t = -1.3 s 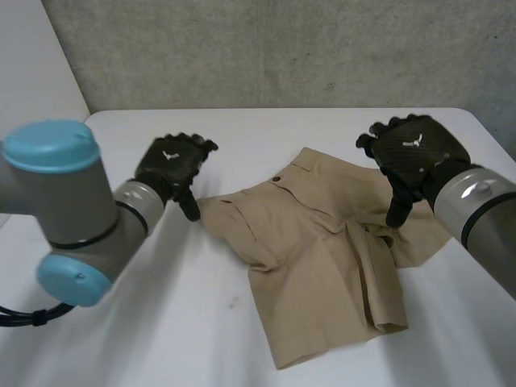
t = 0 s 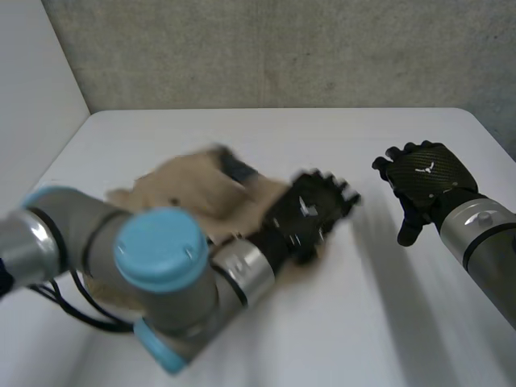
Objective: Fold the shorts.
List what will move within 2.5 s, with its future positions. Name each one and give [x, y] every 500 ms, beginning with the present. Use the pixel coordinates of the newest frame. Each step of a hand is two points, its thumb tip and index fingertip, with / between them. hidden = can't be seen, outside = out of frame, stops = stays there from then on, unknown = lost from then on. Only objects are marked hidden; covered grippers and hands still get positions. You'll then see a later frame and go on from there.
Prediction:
khaki shorts: [202, 230] [206, 231] [210, 233] [220, 231] [251, 220] [282, 208]
left black robot hand: [305, 259]/[357, 198] [256, 247]/[298, 187] [208, 235]/[238, 175] [171, 216]/[191, 155] [179, 170]/[195, 102] [187, 124]/[200, 50]
right black robot hand: [404, 242]/[375, 165] [384, 236]/[356, 173] [364, 230]/[337, 181] [349, 218]/[323, 177] [355, 179]/[332, 128] [361, 140]/[340, 78]

